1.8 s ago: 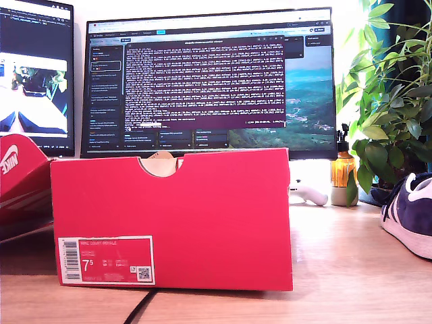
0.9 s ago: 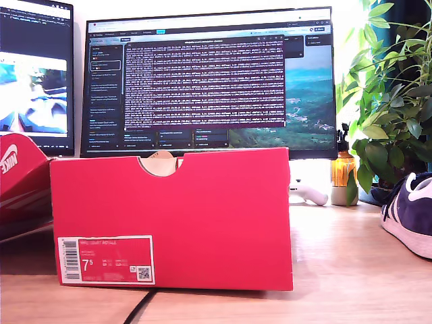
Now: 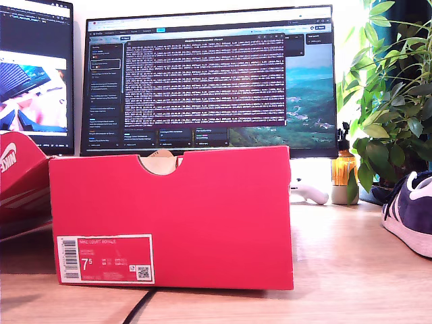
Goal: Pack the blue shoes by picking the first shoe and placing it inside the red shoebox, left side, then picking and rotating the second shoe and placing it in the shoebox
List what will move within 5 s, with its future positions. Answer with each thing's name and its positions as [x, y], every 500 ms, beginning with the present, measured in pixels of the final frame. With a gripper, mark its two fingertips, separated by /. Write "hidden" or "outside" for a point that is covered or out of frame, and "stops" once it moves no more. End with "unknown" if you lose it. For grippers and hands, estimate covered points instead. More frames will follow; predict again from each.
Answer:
blue sneaker with white stripes: [414, 215] [414, 215] [414, 215] [414, 215] [414, 215] [407, 203] [362, 137] [261, 84] [193, 134] [170, 178] [167, 189]
left gripper: outside outside outside [34, 228]/[46, 219] [54, 220]/[64, 213] [57, 219]/[65, 213] [56, 219]/[65, 213] [56, 219]/[65, 213] [58, 219]/[66, 212] [59, 217]/[67, 211] [60, 215]/[69, 209]
right gripper: outside outside outside [407, 157]/[431, 159] [410, 214]/[431, 213] [403, 214]/[421, 210] [331, 147]/[351, 147] [225, 80]/[242, 85] [166, 131]/[181, 138] [141, 166]/[162, 173] [125, 147]/[155, 157]

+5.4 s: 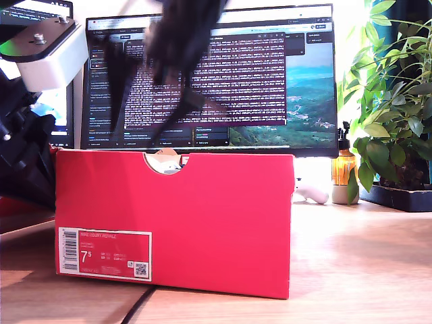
right gripper: [112, 132]/[151, 143] [159, 136]/[196, 144] [190, 146]/[228, 151] [167, 180]/[206, 185] [165, 211]/[198, 215] [156, 198]/[199, 204] [171, 150]/[212, 153] [211, 115]/[252, 112] [311, 98]/[349, 99] outside outside

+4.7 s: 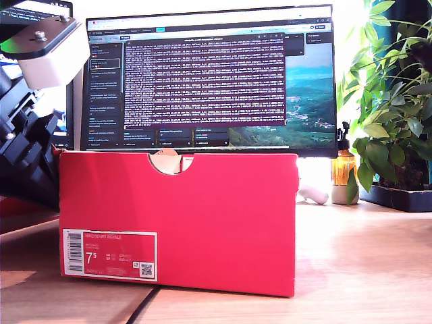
blue sneaker with white stripes: hidden hidden hidden hidden hidden hidden hidden hidden [403, 122] [361, 58] [319, 21]

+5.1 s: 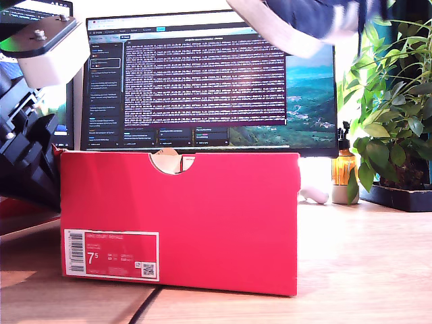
blue sneaker with white stripes: [309, 18] [250, 92] [252, 118] [263, 161] [258, 194] hidden hidden hidden hidden hidden hidden
red Nike shoebox: [171, 219] [177, 218] [178, 218] [180, 219] [180, 219] [182, 219] [178, 220] [174, 220] [171, 220] stops
left gripper: [65, 213]/[73, 207] [69, 215]/[76, 209] [70, 215]/[78, 209] [72, 215]/[79, 209] [72, 215]/[79, 209] [74, 215]/[82, 205] [61, 163]/[66, 154] [49, 110]/[50, 103] [36, 57]/[34, 53] [27, 67]/[25, 62] outside
right gripper: outside [268, 77]/[277, 83] [261, 98]/[269, 104] [258, 151]/[267, 156] [260, 190]/[269, 193] [262, 197]/[271, 198] [268, 165]/[275, 165] [274, 132]/[279, 132] [279, 100]/[283, 99] [357, 85]/[361, 85] [425, 103]/[431, 103]

